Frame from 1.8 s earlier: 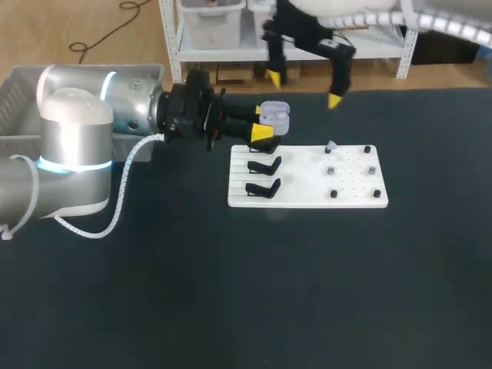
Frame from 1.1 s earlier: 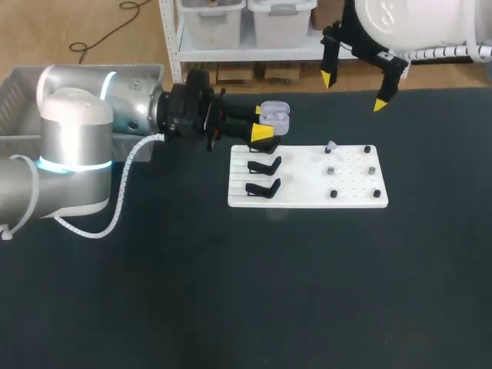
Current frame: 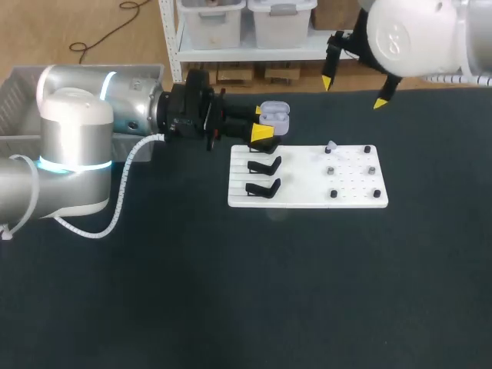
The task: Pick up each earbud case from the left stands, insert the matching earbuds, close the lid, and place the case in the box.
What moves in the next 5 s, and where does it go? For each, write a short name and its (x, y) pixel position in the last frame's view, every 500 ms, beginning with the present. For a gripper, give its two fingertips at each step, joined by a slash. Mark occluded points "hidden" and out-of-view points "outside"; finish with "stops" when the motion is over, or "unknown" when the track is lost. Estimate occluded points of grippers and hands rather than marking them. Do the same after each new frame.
lavender earbud: (331, 146) (331, 146) (331, 146) (331, 146) (331, 146) (331, 146) (331, 146) (331, 146) (331, 146) (333, 145) (340, 136)
robot's right gripper: (332, 89)/(375, 107) (330, 108)/(375, 117) (326, 122)/(370, 132) (326, 122)/(370, 132) (321, 136)/(364, 145) (322, 143)/(354, 150) (326, 144)/(345, 149) (326, 145)/(341, 148) (327, 147)/(339, 149) (329, 147)/(336, 149) (338, 137)/(345, 138)

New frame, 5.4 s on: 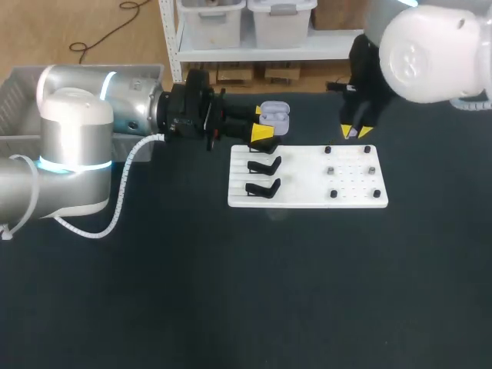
lavender earbud: (351, 134) (343, 120) (334, 107) (322, 97) (300, 99) (288, 103) (277, 107) (272, 106) (271, 105) (271, 108) (272, 111)
robot's right gripper: (348, 135)/(357, 136) (330, 118)/(340, 118) (328, 119)/(338, 119) (320, 94)/(330, 93) (298, 101)/(307, 99) (268, 111)/(277, 108) (267, 115)/(276, 112) (267, 107)/(275, 105) (266, 105)/(274, 103) (266, 111)/(274, 108) (267, 114)/(275, 111)

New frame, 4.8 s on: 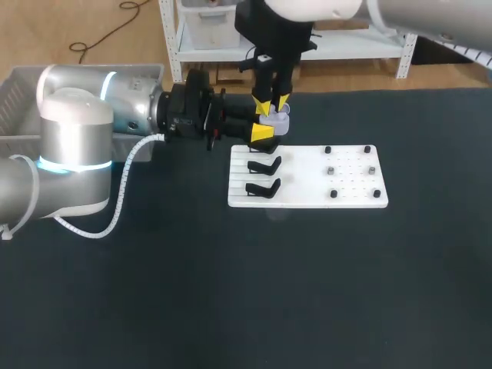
robot's right gripper: (266, 113)/(274, 110) (269, 114)/(276, 111) (269, 111)/(277, 109) (268, 112)/(276, 110) (267, 114)/(275, 111) (267, 116)/(274, 113) (259, 117)/(279, 110) (260, 85)/(306, 75) (282, 75)/(330, 79) (280, 99)/(328, 102) (284, 103)/(333, 106)

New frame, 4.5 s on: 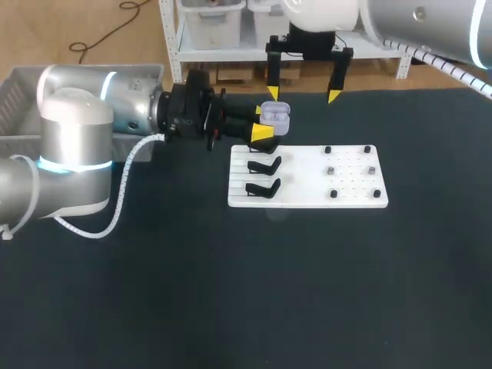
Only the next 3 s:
lavender earbud case: (274, 118) (274, 120) (274, 121) (269, 119) (241, 105) (149, 68) (84, 75)
robot's left gripper: (274, 120)/(273, 129) (274, 120)/(273, 129) (274, 120)/(273, 129) (274, 120)/(273, 129) (241, 106)/(241, 113) (138, 65)/(142, 73) (73, 77)/(80, 84)
robot's right gripper: (280, 99)/(328, 102) (284, 103)/(333, 106) (282, 101)/(331, 106) (285, 57)/(336, 59) (302, 60)/(351, 62) (305, 64)/(354, 66) (306, 64)/(355, 66)

